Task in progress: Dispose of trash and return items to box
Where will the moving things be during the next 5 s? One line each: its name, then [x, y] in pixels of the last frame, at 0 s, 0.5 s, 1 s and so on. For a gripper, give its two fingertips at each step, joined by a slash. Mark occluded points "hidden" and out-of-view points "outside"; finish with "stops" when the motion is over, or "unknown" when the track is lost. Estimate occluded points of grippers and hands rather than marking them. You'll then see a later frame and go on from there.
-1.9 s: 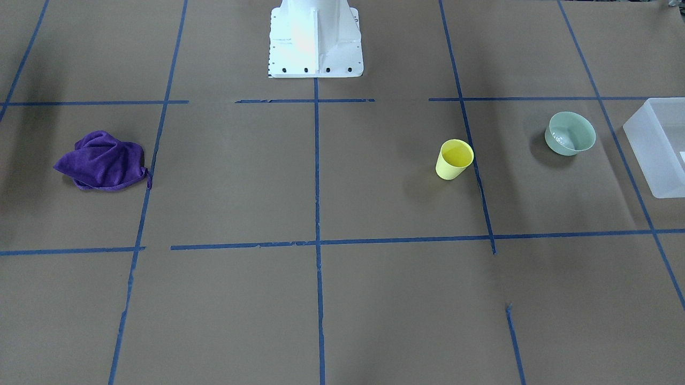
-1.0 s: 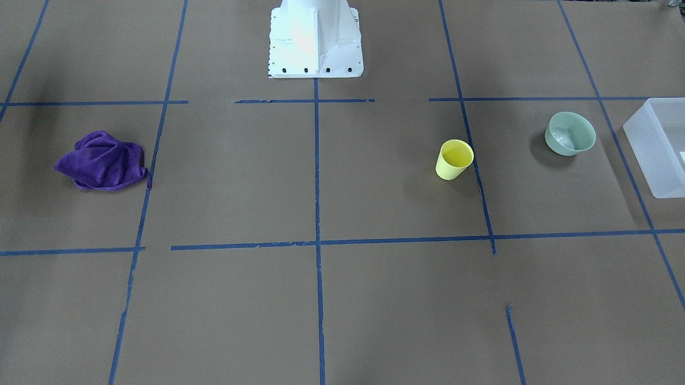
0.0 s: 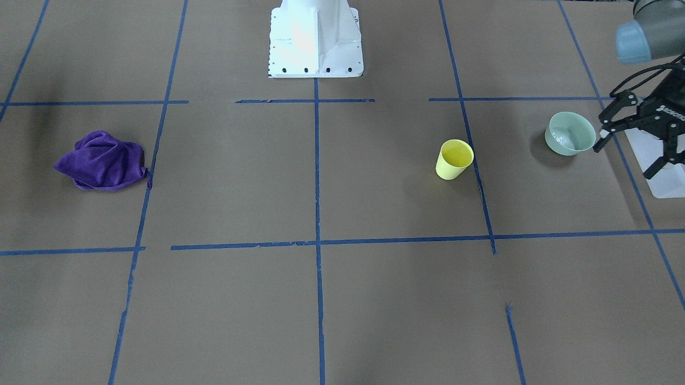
yellow cup: [454, 159] [454, 159] [454, 159] [454, 159] [456, 161] [514, 152] [603, 137] [642, 130] [662, 127] [683, 124] [678, 124]
robot's left gripper: [645, 177]/[598, 153] [557, 169]/[520, 154] [511, 166]/[484, 162] [486, 162]/[463, 159] [473, 164]/[471, 164] [509, 159]/[507, 159] [622, 144]/[620, 144] outside outside outside outside

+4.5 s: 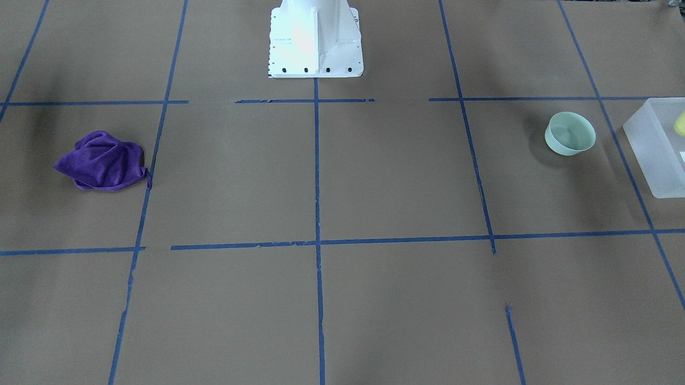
robot's left gripper: outside outside outside/[684, 127] outside/[680, 126] outside/[677, 118] outside/[680, 123] stops
robot's right gripper: outside outside outside outside [33, 144]/outside [105, 145]/[62, 160] [118, 146]/[78, 159] [121, 148]/[94, 157] [89, 160]/[87, 161] outside outside

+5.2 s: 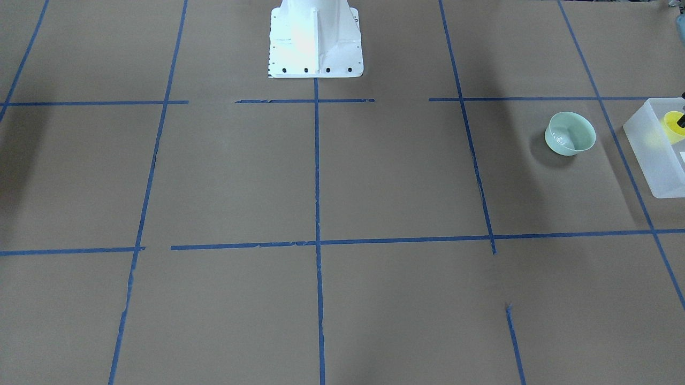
pale green bowl: [569, 134] [569, 134] [569, 134] [569, 134] [569, 134] [569, 133] [561, 127] [557, 123] hidden hidden hidden
robot's left gripper: outside/[680, 127] outside/[665, 134] [680, 157]/[639, 145] [652, 147]/[617, 139] [625, 145]/[594, 136] [602, 144]/[581, 137] [582, 141]/[581, 140] [581, 127]/[580, 126] [632, 128]/[631, 128] outside outside

